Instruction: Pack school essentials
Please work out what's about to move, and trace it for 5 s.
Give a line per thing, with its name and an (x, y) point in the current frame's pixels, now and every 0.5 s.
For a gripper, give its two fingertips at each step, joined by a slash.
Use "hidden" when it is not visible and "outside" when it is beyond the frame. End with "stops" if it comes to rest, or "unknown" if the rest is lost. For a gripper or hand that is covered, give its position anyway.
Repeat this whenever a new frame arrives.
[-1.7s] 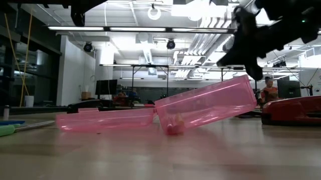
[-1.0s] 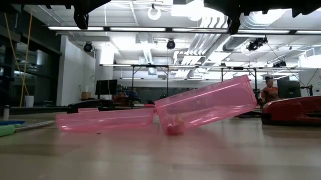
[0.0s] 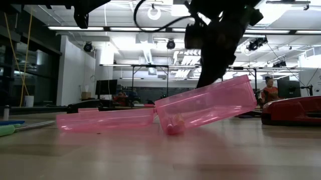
green-handled scissors: (16, 128) (16, 128) (16, 128) (16, 128) (16, 128) (16, 128) (16, 128) (16, 128) (16, 128) hidden (94, 6)
orange crayon: (197, 91) (192, 103) (187, 114) stops
robot's left gripper: outside outside outside outside (106, 21)/(101, 10) (61, 16)/(22, 4) (30, 80)/outside (10, 133)/outside (1, 150)/outside outside outside
robot's right gripper: (200, 90)/(200, 90) (207, 97)/(207, 98) (205, 57)/(203, 64) outside/(204, 11) outside/(204, 14) (208, 4)/(205, 18) (208, 10)/(205, 23) (208, 18)/(206, 30) stops

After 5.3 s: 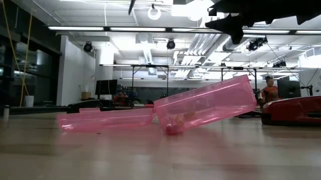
pink translucent pencil box: (168, 109) (168, 109) (168, 109) (168, 109) (168, 109) (172, 111) (176, 111) (180, 110) stops
green-handled scissors: (132, 4) (132, 4) (155, 10) (183, 20) (203, 57) (221, 100) (221, 115) (216, 122) stops
robot's left gripper: outside outside outside outside (219, 52)/(219, 52) (215, 62)/(212, 65) (209, 39)/(203, 43) outside outside outside outside
robot's right gripper: (207, 12)/(205, 25) outside/(204, 11) outside/(204, 9) outside outside outside outside outside outside outside (220, 65)/(231, 70)

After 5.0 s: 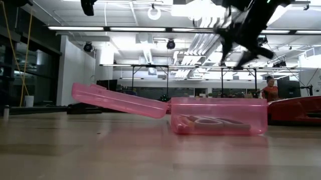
robot's left gripper: outside outside outside outside outside outside (135, 2)/outside (139, 3)/outside outside stops
robot's right gripper: (220, 65)/(231, 70) (239, 102)/(253, 102) (238, 116)/(252, 117) (241, 117)/(249, 117) (241, 109)/(246, 109) (225, 72)/(228, 76) (220, 13)/(220, 18) (220, 4)/(219, 9) (199, 44)/(200, 49) (202, 93)/(203, 96) (201, 89)/(203, 96)

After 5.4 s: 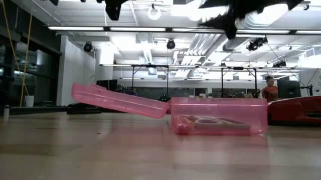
robot's right gripper: (197, 13)/(198, 27) outside/(205, 2) outside/(205, 0) outside/(205, 0) (223, 10)/(219, 28) outside outside outside outside (310, 59)/(310, 59) (195, 18)/(195, 18)

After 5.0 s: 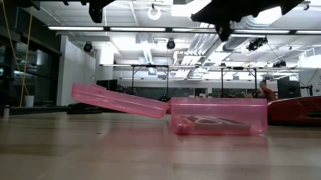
robot's left gripper: outside outside outside outside outside outside outside (121, 19)/(120, 13) (42, 85)/(28, 79) (4, 121)/outside outside
robot's right gripper: (195, 18)/(195, 18) (188, 6)/(188, 6) (194, 35)/(194, 35) (212, 102)/(212, 102) (217, 102)/(215, 105) (203, 31)/(201, 42) outside outside/(197, 0) outside/(197, 3) outside/(197, 5) outside/(197, 6)

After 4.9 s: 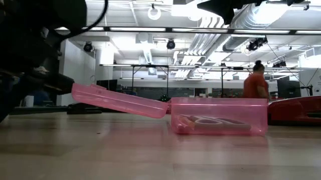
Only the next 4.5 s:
blue pen: hidden hidden hidden (14, 123) (14, 123) (14, 123) (18, 119) (50, 84) (114, 12) (123, 2)
robot's left gripper: outside (19, 127)/outside (58, 114)/(45, 114) (39, 111)/(28, 109) (31, 115)/(18, 115) (31, 127)/(9, 131) (29, 128)/(20, 130) (64, 97)/(59, 96) (122, 2)/outside outside
robot's right gripper: outside/(197, 6) outside/(197, 6) outside/(198, 7) outside/(198, 10) (198, 1)/(198, 11) (199, 3)/(199, 13) (199, 5)/(199, 15) (199, 4)/(199, 14) (198, 1)/(198, 11) outside/(198, 9)

